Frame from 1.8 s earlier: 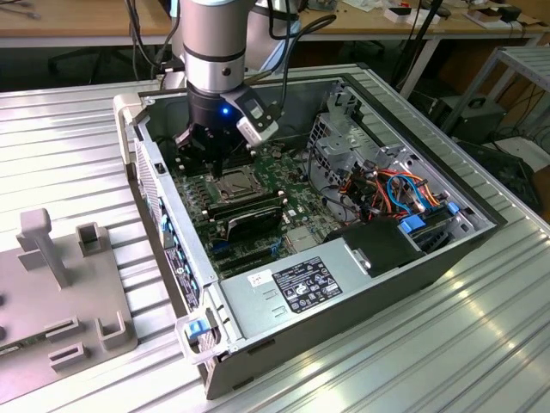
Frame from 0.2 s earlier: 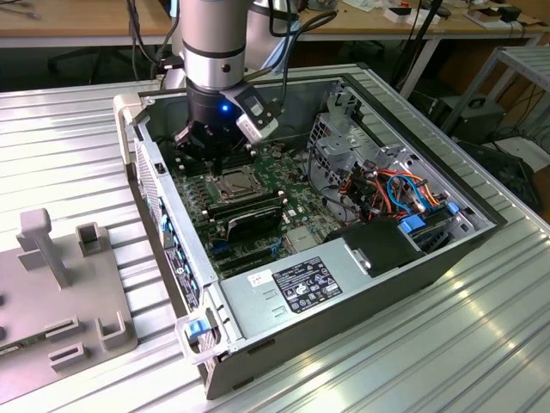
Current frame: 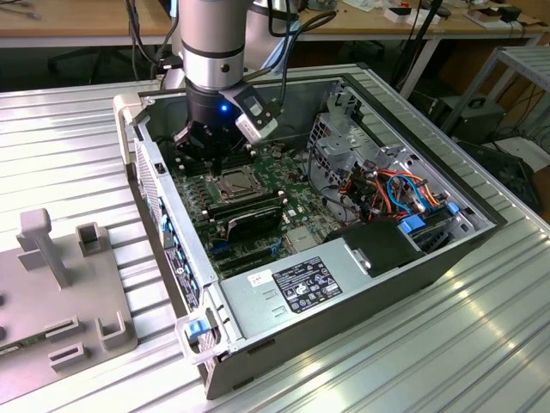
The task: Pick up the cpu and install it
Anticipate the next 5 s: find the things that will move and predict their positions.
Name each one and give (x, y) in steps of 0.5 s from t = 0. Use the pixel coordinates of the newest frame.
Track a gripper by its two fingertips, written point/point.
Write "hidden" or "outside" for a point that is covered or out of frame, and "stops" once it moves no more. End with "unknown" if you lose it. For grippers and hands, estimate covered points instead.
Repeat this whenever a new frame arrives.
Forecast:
gripper: (217, 172)/(216, 172) (215, 172)/(214, 172) (212, 170)/(212, 170) (211, 170)/(210, 170) (210, 169)/(210, 169) (210, 165)/(210, 166) (209, 163)/(208, 163) (207, 161)/(206, 162) (206, 159)/(206, 159) stops

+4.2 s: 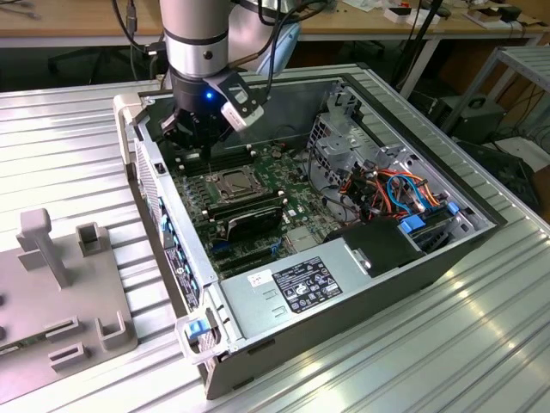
metal CPU socket lever: (209, 164) (209, 164) (209, 164) (209, 164) (209, 164) (209, 164) (209, 164) (209, 164) (213, 163) (226, 163) (226, 163)
gripper: (207, 159)/(206, 159) (206, 157)/(206, 157) (206, 157)/(205, 157) (206, 157)/(206, 157) (206, 157)/(206, 157) (204, 157)/(203, 157) (203, 155)/(202, 155) (202, 154)/(202, 154) (206, 154)/(206, 154) (217, 152)/(217, 152) (219, 151)/(219, 151)

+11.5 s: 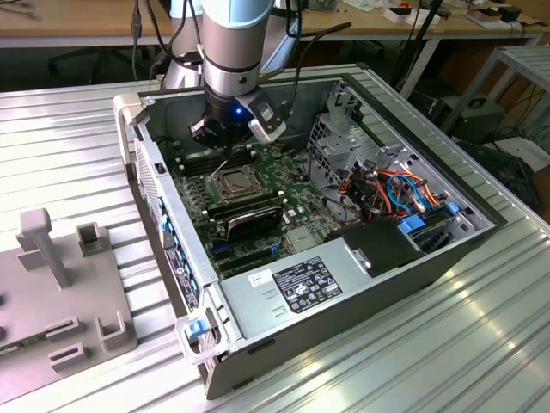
gripper: (227, 154)/(227, 154) (227, 156)/(226, 156) (227, 156)/(226, 156) (229, 157)/(229, 157) (230, 158)/(230, 158) (231, 160)/(231, 160) (233, 162)/(233, 162) (234, 163)/(234, 163) (237, 163)/(236, 163) stops

